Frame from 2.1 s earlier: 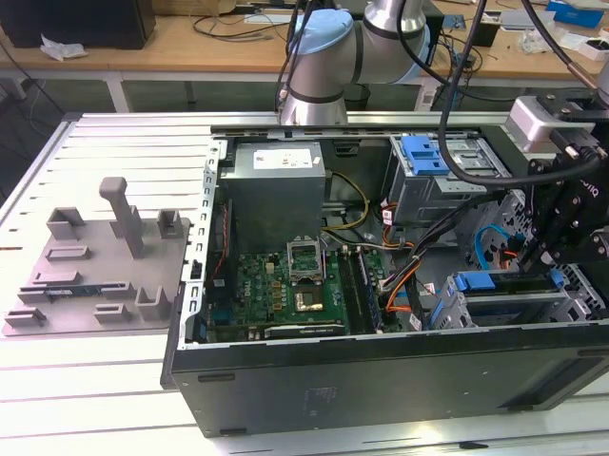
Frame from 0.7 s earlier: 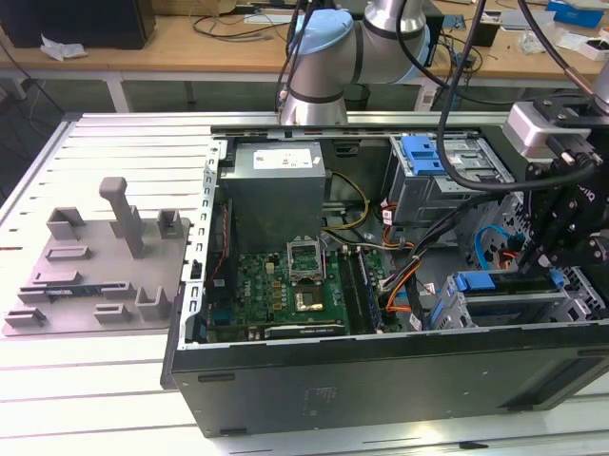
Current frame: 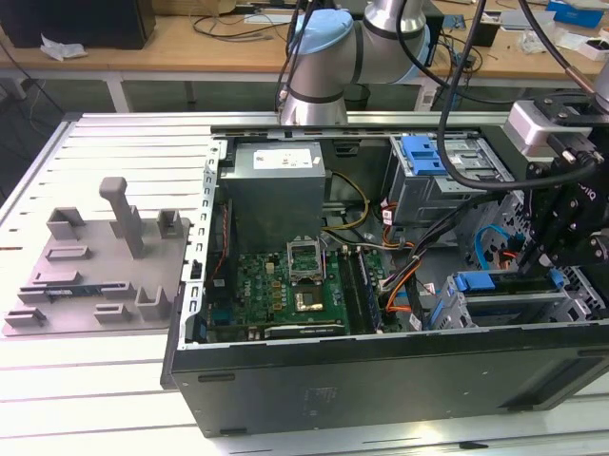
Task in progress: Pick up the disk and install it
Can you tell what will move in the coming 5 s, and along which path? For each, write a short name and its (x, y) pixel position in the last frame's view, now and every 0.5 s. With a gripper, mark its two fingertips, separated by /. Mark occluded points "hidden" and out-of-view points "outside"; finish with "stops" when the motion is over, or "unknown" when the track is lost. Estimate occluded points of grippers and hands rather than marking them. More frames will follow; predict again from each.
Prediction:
gripper: (528, 265)/(532, 270) (528, 265)/(532, 270) (528, 266)/(531, 271) (527, 267)/(530, 272) (526, 268)/(529, 273) (525, 266)/(530, 274) (526, 255)/(538, 275) (531, 247)/(544, 267) (535, 243)/(548, 263) stops

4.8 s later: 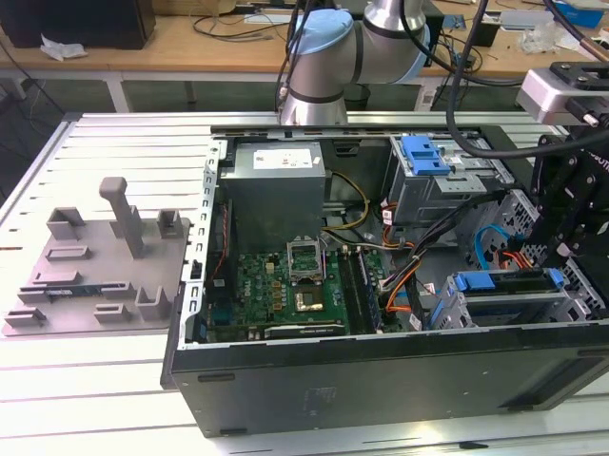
gripper: (536, 242)/(548, 262) (535, 242)/(548, 262) (535, 242)/(548, 261) (531, 233)/(544, 251) (528, 230)/(542, 247) (523, 222)/(537, 238) (517, 222)/(531, 237) (515, 222)/(528, 238) (515, 222)/(528, 238) (520, 223)/(534, 238) (523, 224)/(537, 240)

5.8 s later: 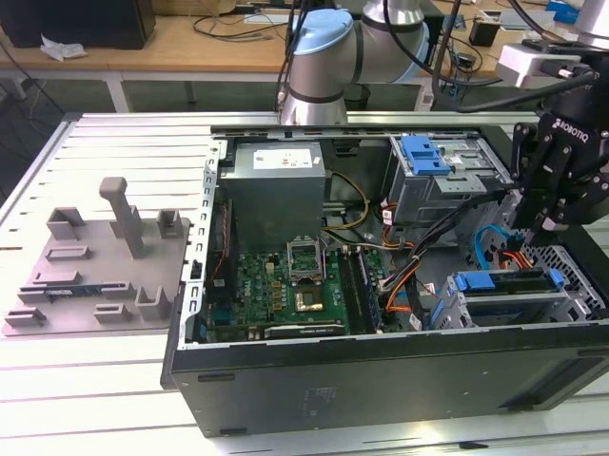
gripper: (520, 228)/(535, 243) (517, 232)/(532, 248) (517, 231)/(531, 248) (513, 231)/(528, 248) (509, 231)/(523, 248) (508, 231)/(520, 247) (509, 232)/(521, 248) stops

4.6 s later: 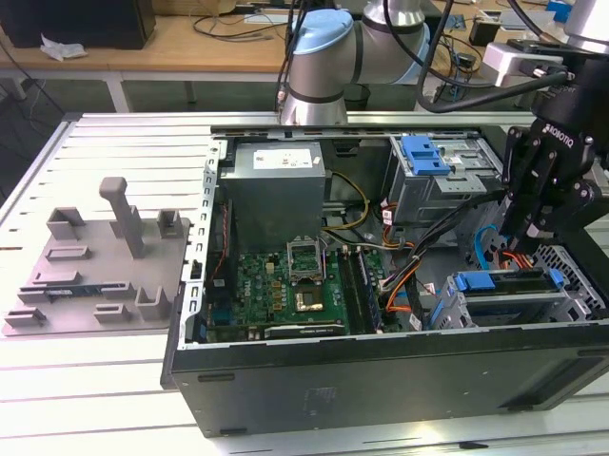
gripper: (509, 233)/(521, 250) (511, 237)/(519, 248) (511, 237)/(519, 248) (511, 237)/(519, 248) (511, 237)/(519, 248) (511, 238)/(518, 248) (513, 241)/(516, 245) (513, 241)/(516, 245) (513, 242)/(516, 245) (514, 243)/(517, 247) (517, 246)/(519, 250)

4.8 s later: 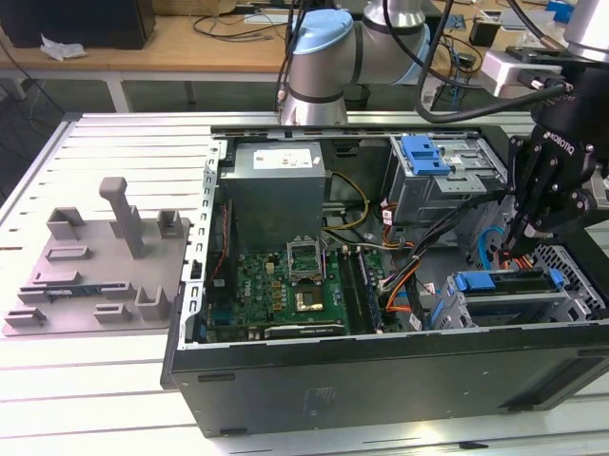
gripper: (516, 244)/(518, 248) (518, 249)/(521, 253) (520, 253)/(523, 258) (521, 254)/(523, 259) (520, 255)/(522, 260) (518, 257)/(520, 262) stops

